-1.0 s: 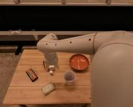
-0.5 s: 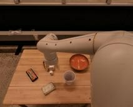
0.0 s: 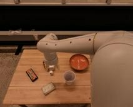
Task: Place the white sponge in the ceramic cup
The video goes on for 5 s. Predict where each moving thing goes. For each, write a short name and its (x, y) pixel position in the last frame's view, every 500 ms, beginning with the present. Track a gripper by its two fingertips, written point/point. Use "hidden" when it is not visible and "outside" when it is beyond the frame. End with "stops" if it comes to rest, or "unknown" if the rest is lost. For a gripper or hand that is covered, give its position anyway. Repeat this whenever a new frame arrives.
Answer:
white sponge: (49, 88) (49, 88) (49, 88) (49, 88) (49, 88) (49, 88) hidden hidden hidden (53, 87) (53, 84)
robot's right gripper: (47, 70)/(60, 69) (47, 70)/(60, 69) (47, 70)/(60, 69) (47, 71)/(60, 69) (38, 80)/(50, 75) (33, 89)/(45, 82) (38, 91)/(47, 84) (40, 91)/(49, 84) (43, 89)/(50, 85) (47, 87)/(48, 86) (47, 82)/(48, 82)

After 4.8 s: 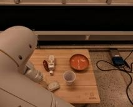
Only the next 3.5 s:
white sponge: (53, 86) (53, 80) hidden hidden hidden hidden hidden hidden
robot's right gripper: (47, 85)/(48, 85) (47, 78)/(47, 77) (47, 69)/(48, 69) (55, 64)/(56, 64) (60, 68)/(61, 68) (59, 71)/(66, 71) (57, 70)/(72, 72) (57, 69)/(73, 72)

